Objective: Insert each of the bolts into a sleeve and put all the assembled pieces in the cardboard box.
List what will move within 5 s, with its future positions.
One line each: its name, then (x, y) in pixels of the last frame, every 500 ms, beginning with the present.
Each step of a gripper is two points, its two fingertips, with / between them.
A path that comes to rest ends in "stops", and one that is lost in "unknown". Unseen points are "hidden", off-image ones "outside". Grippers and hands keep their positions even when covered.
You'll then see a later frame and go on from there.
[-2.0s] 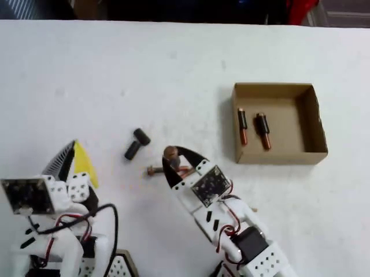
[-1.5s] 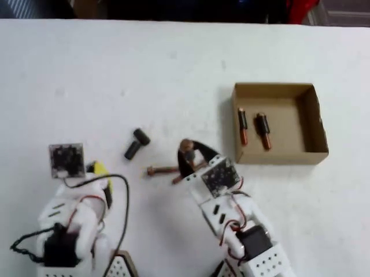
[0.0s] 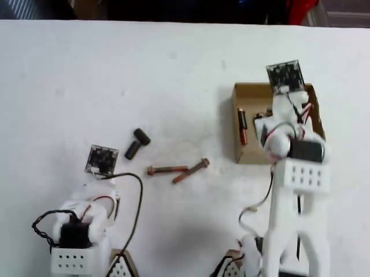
copper bolt: (278, 119) (275, 126) (262, 130) (262, 130) (262, 130) (262, 130) hidden (262, 130) stops
assembled bolt and sleeve: (263, 131) (263, 131) (252, 130) hidden hidden hidden hidden (252, 130) stops
left gripper: (105, 180)/(109, 181) (105, 180)/(109, 181) (105, 180)/(109, 181) (102, 180)/(106, 180) (99, 180)/(103, 180) (95, 179)/(100, 179) (89, 180)/(93, 179) (84, 180)/(89, 179) stops
right gripper: (271, 114)/(283, 111) (269, 121)/(280, 119) (256, 123)/(268, 122) (252, 108)/(266, 106) (247, 93)/(263, 89) (232, 88)/(249, 82) (181, 121)/(195, 110) (157, 138)/(169, 127) (139, 137)/(153, 127) (136, 140)/(149, 129) (135, 141)/(148, 132)

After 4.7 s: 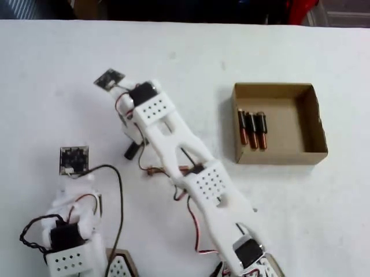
black sleeve: (142, 137) hidden hidden hidden hidden hidden (209, 138) (216, 143) (222, 144) (225, 141) (224, 137)
left gripper: (84, 180)/(89, 179) (84, 180)/(89, 179) (84, 180)/(89, 179) (84, 180)/(89, 179) (84, 180)/(89, 179) (84, 180)/(89, 179) (84, 179)/(89, 178) (82, 178)/(87, 178) (79, 177)/(83, 178) (76, 175)/(80, 178) (78, 172)/(81, 175)
right gripper: (135, 141)/(148, 130) (136, 141)/(147, 132) (141, 137)/(151, 130) (149, 126)/(159, 119) (165, 113)/(176, 106) (183, 110)/(195, 102) (199, 140)/(212, 128) (209, 150)/(223, 139) (214, 149)/(229, 140) (217, 143)/(231, 138) (215, 138)/(230, 133)

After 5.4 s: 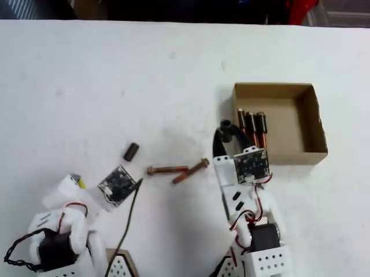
black sleeve: (226, 130) (239, 129) (252, 127) (259, 127) (261, 127) (261, 127) (268, 128) (271, 128) stops
left gripper: (76, 175)/(80, 179) (94, 171)/(97, 177) (111, 166)/(114, 176) (137, 164)/(140, 177) (161, 164)/(166, 181) (169, 164)/(175, 180) (181, 165)/(187, 179) (190, 165)/(197, 179) (190, 163)/(199, 177) (191, 162)/(200, 174) (191, 161)/(201, 172)
right gripper: (218, 130)/(232, 126) (230, 128)/(245, 125) (243, 126)/(258, 124) (250, 125)/(266, 124) (253, 126)/(268, 124) (253, 126)/(268, 124) (259, 126)/(274, 125) (263, 126)/(279, 125) stops

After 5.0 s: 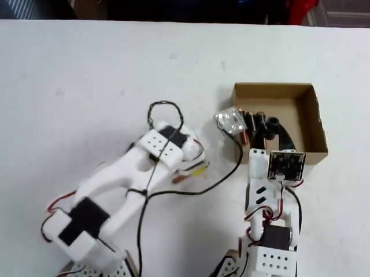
copper bolt: (191, 171) hidden hidden hidden hidden hidden (162, 135) (139, 133) (129, 119) (123, 107) (134, 100)
black sleeve: (272, 128) (272, 128) (272, 128) (272, 128) (268, 127) (254, 127) (225, 129) (186, 136) (173, 140) stops
left gripper: (191, 161)/(201, 172) (193, 161)/(201, 170) (196, 162)/(201, 169) (203, 155)/(208, 162) (209, 144)/(214, 151) (197, 130)/(202, 136) (166, 124)/(173, 129) (138, 125)/(146, 129) (125, 113)/(138, 116) (117, 101)/(131, 103) (127, 95)/(142, 96)
right gripper: (264, 126)/(279, 125) (264, 126)/(279, 125) (264, 126)/(279, 125) (264, 126)/(279, 125) (260, 126)/(276, 125) (246, 126)/(261, 123) (217, 130)/(231, 124) (177, 137)/(191, 128) (164, 142)/(178, 132) stops

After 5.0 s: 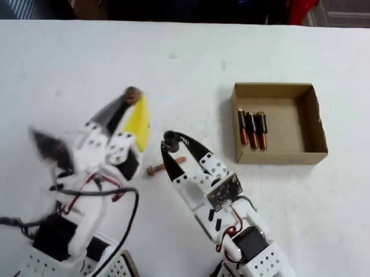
copper bolt: (134, 100) (157, 99) (166, 101) (166, 104) (163, 107) (161, 111) (165, 118) (168, 124) (171, 132) (173, 138) (174, 142)
left gripper: (127, 95)/(142, 96) (150, 94)/(165, 96) (160, 97)/(174, 100) (159, 98)/(174, 102) (157, 101)/(172, 105) (154, 104)/(169, 109) (158, 112)/(172, 116) (161, 119)/(175, 123) (164, 126)/(177, 130) (164, 125)/(197, 137) (153, 115)/(191, 127)

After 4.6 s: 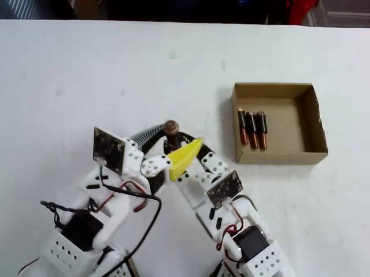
copper bolt: (173, 139) (174, 143) (175, 146) (175, 146) (175, 148) (180, 145) (200, 140) (228, 128) (257, 117) (279, 118) (276, 127)
black sleeve: (174, 143) (174, 144) (174, 146) (174, 146) (175, 148) (180, 145) (200, 140) (228, 128) (257, 116) (277, 113) hidden
left gripper: (164, 125)/(202, 138) (150, 112)/(188, 125) (127, 104)/(161, 113) (78, 114)/(92, 113) (67, 134)/(70, 135) (77, 153)/(81, 154) (89, 162)/(93, 162) (101, 171)/(105, 172) (110, 180)/(115, 181) (112, 182)/(117, 183) (109, 181)/(114, 183)
right gripper: (165, 144)/(179, 133) (165, 145)/(180, 134) (165, 146)/(180, 135) (164, 146)/(179, 136) (165, 148)/(180, 138) (171, 145)/(186, 135) (190, 139)/(205, 132) (218, 127)/(234, 120) (246, 115)/(264, 110) (274, 111)/(288, 109) (275, 116)/(287, 115)

